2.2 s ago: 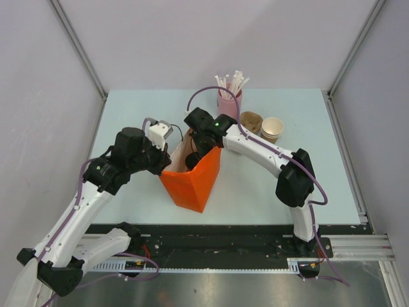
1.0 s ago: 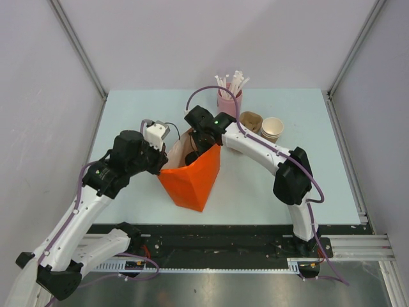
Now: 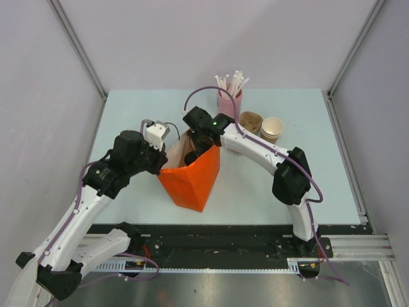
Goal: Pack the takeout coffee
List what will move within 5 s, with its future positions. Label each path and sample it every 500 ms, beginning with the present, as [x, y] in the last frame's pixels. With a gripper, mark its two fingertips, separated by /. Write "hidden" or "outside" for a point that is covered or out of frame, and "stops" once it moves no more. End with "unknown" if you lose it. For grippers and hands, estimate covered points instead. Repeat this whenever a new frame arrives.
robot's right gripper: [202, 155]/[205, 153] [198, 155]/[207, 151] [191, 154]/[202, 149] [186, 152]/[197, 147] [185, 149]/[199, 142] [182, 143]/[198, 136] [182, 140]/[198, 133] [180, 141]/[198, 133] [180, 139]/[198, 130] [183, 122]/[203, 115] [187, 116]/[208, 111]

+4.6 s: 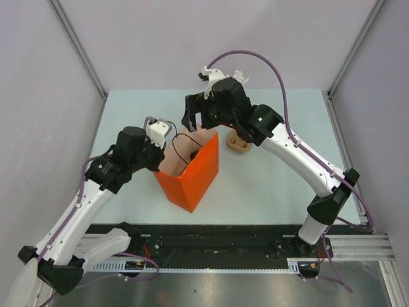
white wrapped straw: [236, 96] [236, 96] hidden hidden hidden [236, 96] [236, 96] [236, 96] [235, 95] [236, 95] [246, 81]
robot's left gripper: [164, 156]/[164, 156] [160, 153]/[168, 157] [154, 146]/[171, 156] [148, 137]/[167, 148] [134, 123]/[155, 130] [105, 125]/[126, 124] [106, 130]/[126, 128] [105, 130]/[126, 128] [105, 128]/[125, 127] [105, 127]/[125, 126] [103, 124]/[124, 123]
robot's right gripper: [183, 120]/[204, 114] [189, 115]/[210, 109] [198, 109]/[220, 105] [211, 96]/[234, 94] [223, 92]/[246, 91] [241, 78]/[257, 78] [253, 71]/[264, 76] [241, 77]/[248, 81] [246, 74]/[250, 76] [247, 78]/[247, 78] [256, 58]/[256, 58]

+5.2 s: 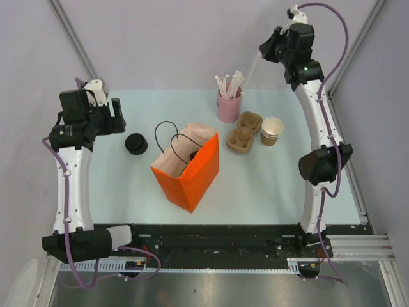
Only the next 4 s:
white wrapped straw: [251, 73] [247, 56] [205, 110] [201, 135] [199, 156] hidden hidden hidden hidden
robot's left gripper: [103, 124]/[124, 123] [103, 129]/[124, 128] [105, 135]/[126, 134] [105, 135]/[126, 134] [105, 136]/[127, 135] [103, 140]/[128, 139] [113, 156]/[136, 155] [118, 159]/[140, 159] [117, 158]/[140, 158]
robot's right gripper: [262, 46]/[262, 46] [253, 28]/[253, 28] [205, 78]/[205, 78] [196, 105]/[196, 105] [200, 101]/[219, 103] [287, 100]/[310, 108] [308, 135]/[330, 147] [310, 140]/[332, 151] [311, 138]/[334, 149]

